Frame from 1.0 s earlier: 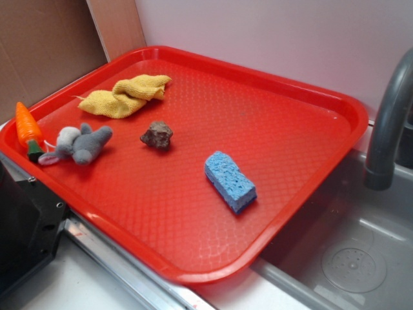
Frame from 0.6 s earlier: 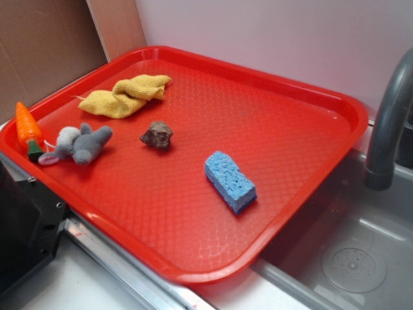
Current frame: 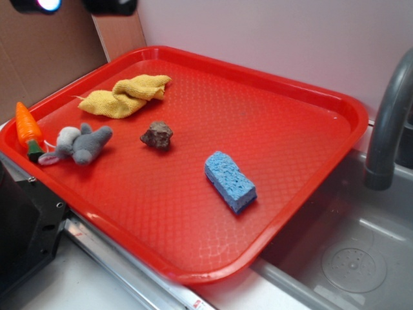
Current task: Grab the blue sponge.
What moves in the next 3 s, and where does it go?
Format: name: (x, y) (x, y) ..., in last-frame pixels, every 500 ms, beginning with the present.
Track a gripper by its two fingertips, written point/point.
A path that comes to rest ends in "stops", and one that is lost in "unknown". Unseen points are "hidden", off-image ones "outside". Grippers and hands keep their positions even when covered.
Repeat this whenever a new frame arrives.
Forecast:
blue sponge: (230, 182) (231, 182) (235, 181) (238, 181) (240, 182) (217, 135) (165, 55)
robot's right gripper: (60, 20)/(118, 19) (143, 91)/(212, 67) (195, 162)/(254, 134) (208, 190)/(258, 166) (225, 190)/(261, 174) (205, 150)/(242, 144) (174, 59)/(210, 61)

